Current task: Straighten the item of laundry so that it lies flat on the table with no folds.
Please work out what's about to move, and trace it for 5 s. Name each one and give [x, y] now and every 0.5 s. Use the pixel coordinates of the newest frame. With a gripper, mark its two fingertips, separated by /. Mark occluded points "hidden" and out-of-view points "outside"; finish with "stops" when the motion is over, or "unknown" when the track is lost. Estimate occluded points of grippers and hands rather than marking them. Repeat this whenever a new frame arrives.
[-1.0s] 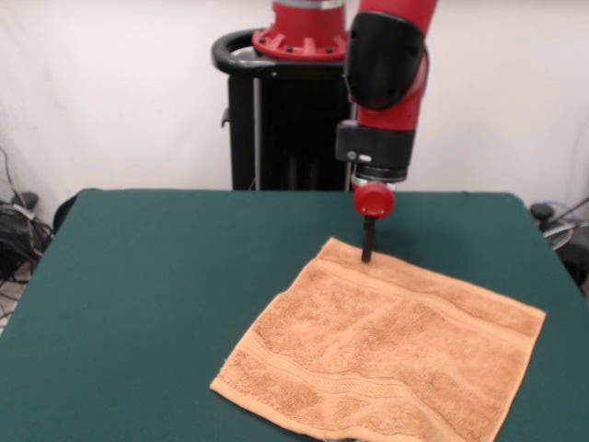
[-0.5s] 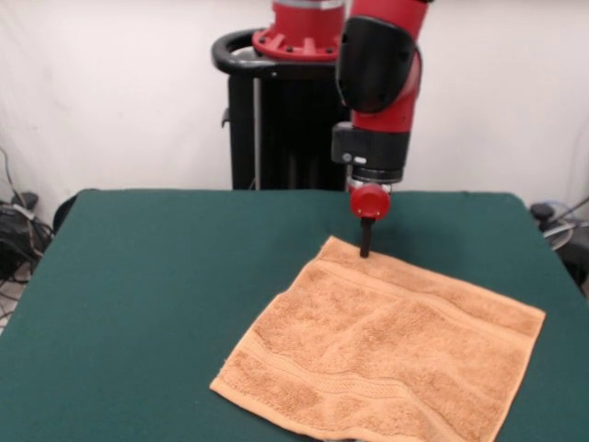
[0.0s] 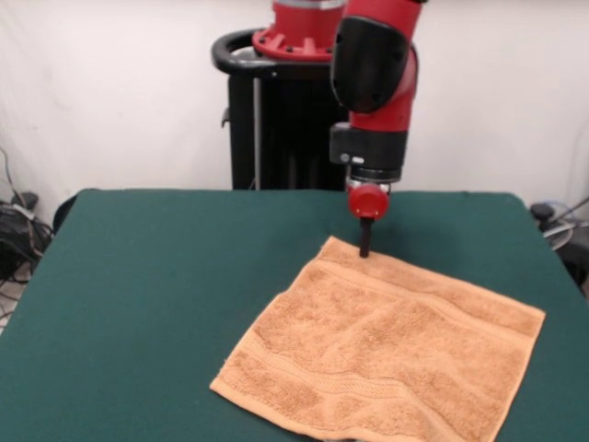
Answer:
orange towel: [389, 347] [389, 347] [389, 347] [384, 346] [372, 341] [354, 331] [354, 331] [357, 336] [355, 334] [352, 332] [349, 330]
gripper: [364, 249]/[364, 249] [364, 249]/[364, 249] [364, 248]/[364, 248] [363, 247]/[363, 247] [349, 232]/[349, 232] [299, 216]/[299, 216] [313, 218]/[313, 218] [329, 229]/[329, 229] [312, 227]/[312, 227] [304, 227]/[304, 227] [300, 224]/[300, 224]

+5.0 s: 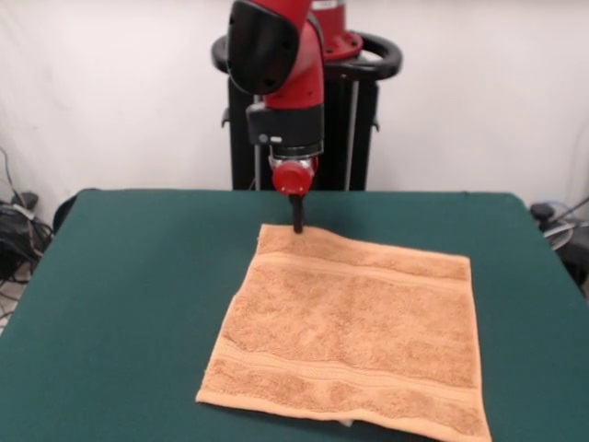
gripper: [300, 224]/[300, 224] [296, 219]/[296, 219] [292, 217]/[292, 217] [287, 222]/[287, 222] [283, 225]/[283, 225] [275, 226]/[275, 226] [277, 224]/[277, 224] [281, 220]/[283, 224] [281, 217]/[286, 227] [284, 211]/[292, 221] [317, 140]/[324, 149]

